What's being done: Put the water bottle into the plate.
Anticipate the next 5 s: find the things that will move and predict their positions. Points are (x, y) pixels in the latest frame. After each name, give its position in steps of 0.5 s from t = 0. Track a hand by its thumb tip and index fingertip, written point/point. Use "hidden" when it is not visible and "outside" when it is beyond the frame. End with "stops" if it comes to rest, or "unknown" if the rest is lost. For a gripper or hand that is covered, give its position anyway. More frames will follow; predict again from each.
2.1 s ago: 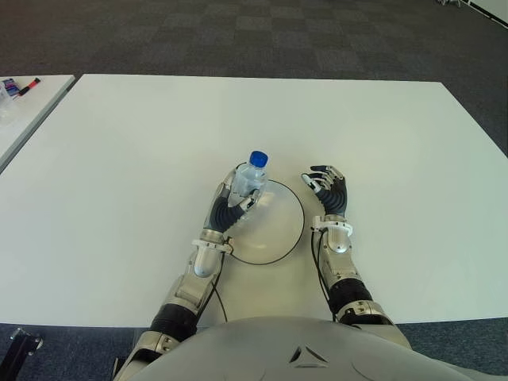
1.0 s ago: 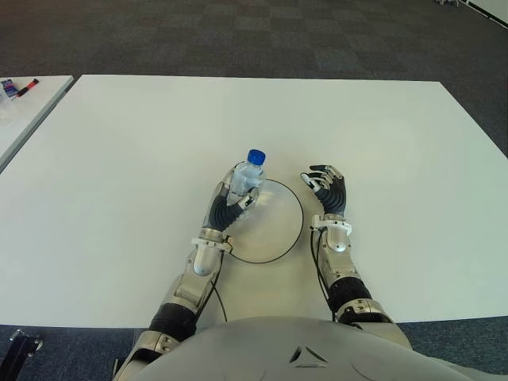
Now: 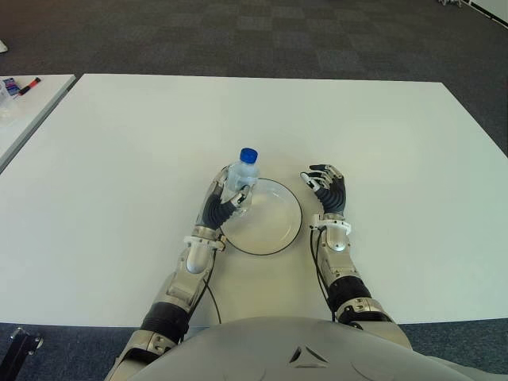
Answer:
clear water bottle with blue cap: (240, 181) (244, 184) (248, 184) (261, 189) (272, 196) (277, 204) (279, 206) stops
left robot hand: (248, 186)/(235, 164) (253, 191)/(241, 164) (260, 200)/(243, 163) (263, 205)/(242, 163) (263, 207)/(242, 163) (263, 207)/(241, 162) (263, 207)/(241, 162) (262, 207)/(241, 162) (261, 202)/(239, 157) (260, 194)/(235, 147) (256, 186)/(231, 138)

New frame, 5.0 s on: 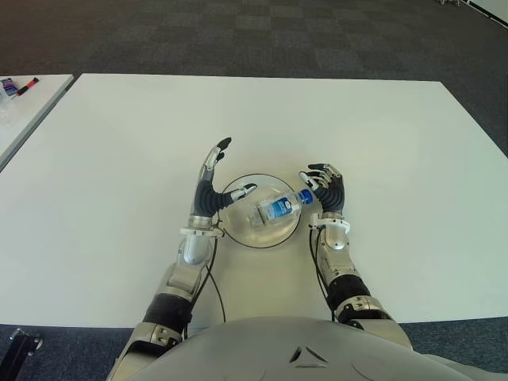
left robot hand: (256, 186)/(231, 138) (248, 178)/(222, 137) (247, 171)/(221, 132) (240, 164)/(213, 129) (233, 156)/(205, 126) (232, 157)/(206, 129) (230, 157)/(205, 130) (228, 156)/(203, 130) (226, 156)/(202, 130) (227, 160)/(201, 136) (225, 163)/(197, 140)

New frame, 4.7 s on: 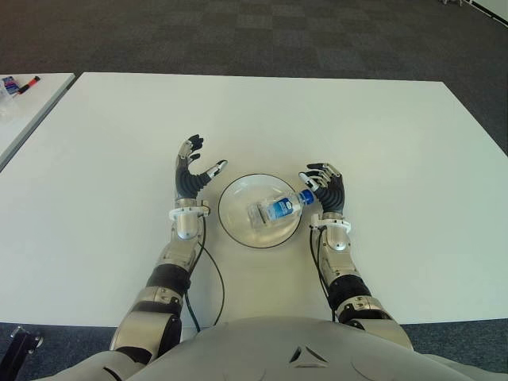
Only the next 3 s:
left robot hand: (227, 161)/(201, 138) (223, 164)/(194, 141) (222, 167)/(193, 144) (222, 169)/(192, 148) (222, 171)/(192, 151) (223, 173)/(194, 153) (223, 175)/(195, 155)

